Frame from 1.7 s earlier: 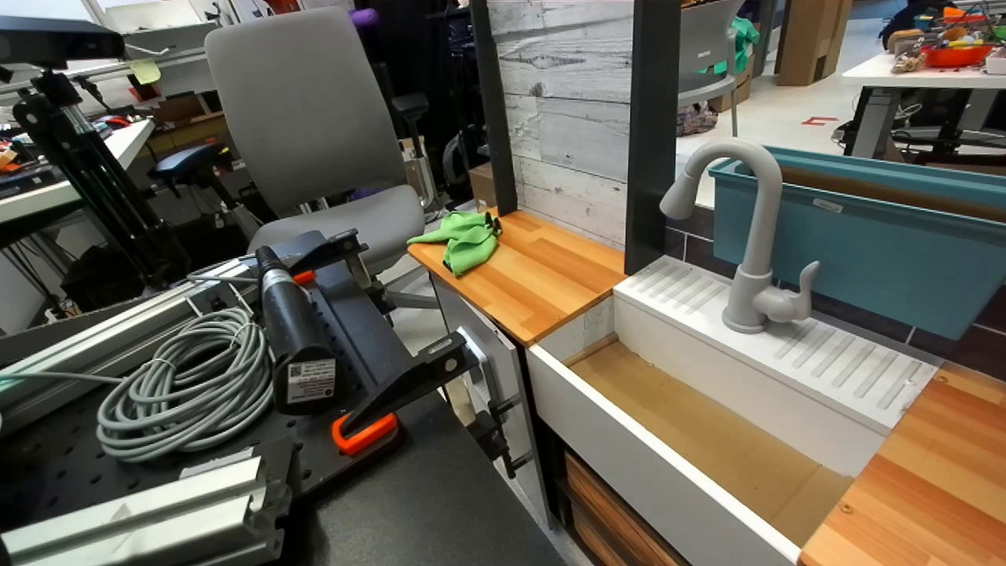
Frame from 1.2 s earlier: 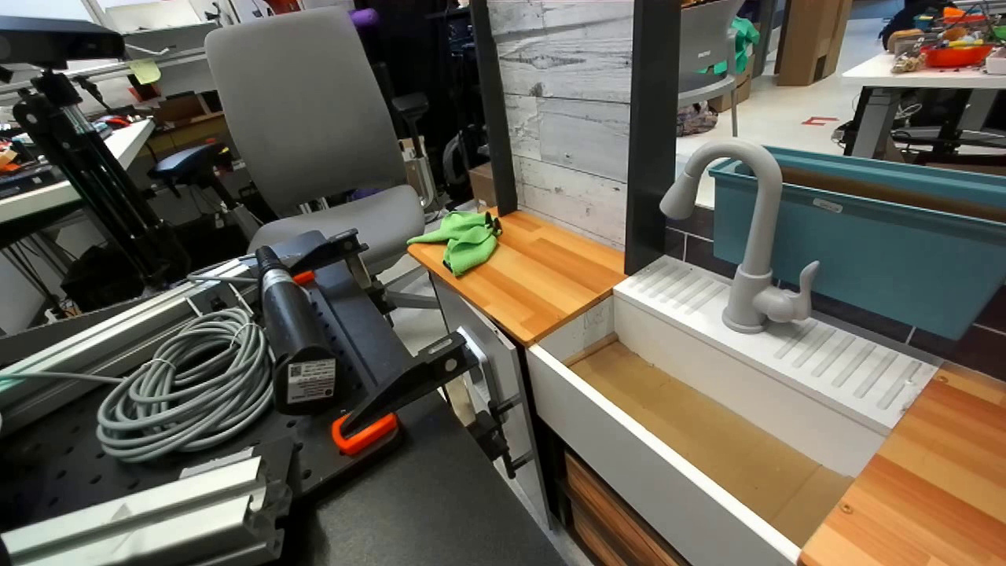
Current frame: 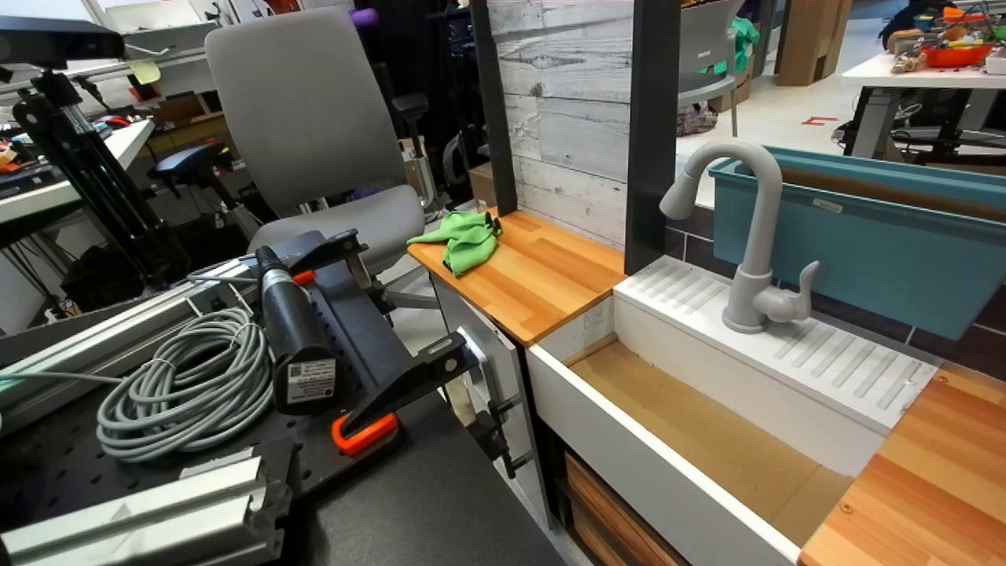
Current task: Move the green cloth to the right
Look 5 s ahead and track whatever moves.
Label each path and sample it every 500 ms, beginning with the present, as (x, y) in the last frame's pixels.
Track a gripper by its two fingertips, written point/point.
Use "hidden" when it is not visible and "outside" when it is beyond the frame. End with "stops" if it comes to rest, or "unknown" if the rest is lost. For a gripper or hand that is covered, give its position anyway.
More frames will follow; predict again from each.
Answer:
green cloth: (462, 241) (462, 241) (462, 241) (462, 241) (462, 241) (462, 241) (462, 241) (462, 241) (463, 242) (477, 246) (501, 252)
gripper: outside outside (398, 99)/(382, 84) (413, 143)/(397, 124) (411, 143)/(398, 124) (421, 159)/(412, 140) (443, 197)/(434, 178) (455, 225)/(445, 207) (464, 242)/(454, 225) (475, 251)/(464, 233) (490, 254)/(479, 235)

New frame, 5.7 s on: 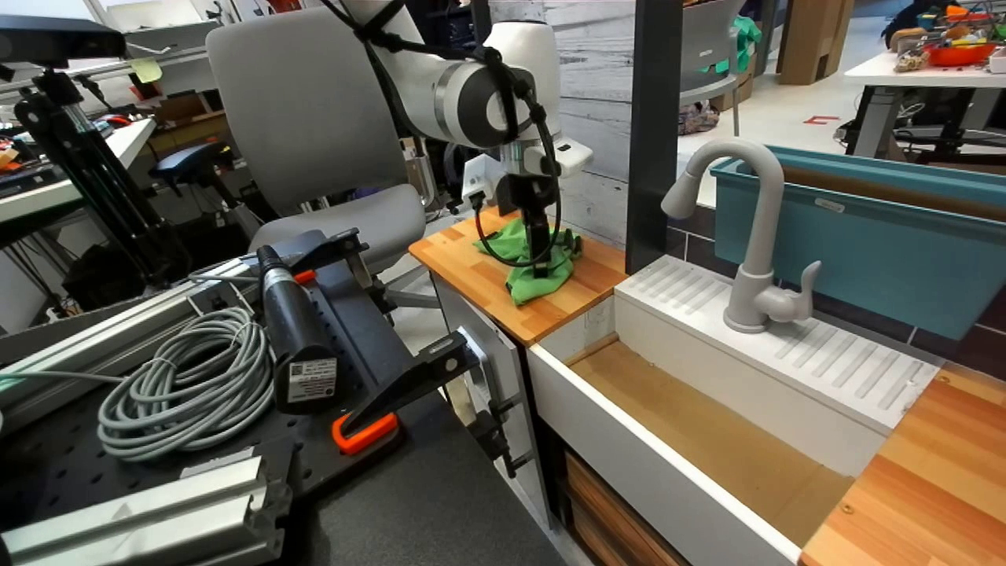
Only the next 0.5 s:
green cloth: (531, 261) (549, 273)
gripper: (539, 277)/(532, 251) (558, 297)/(555, 267)

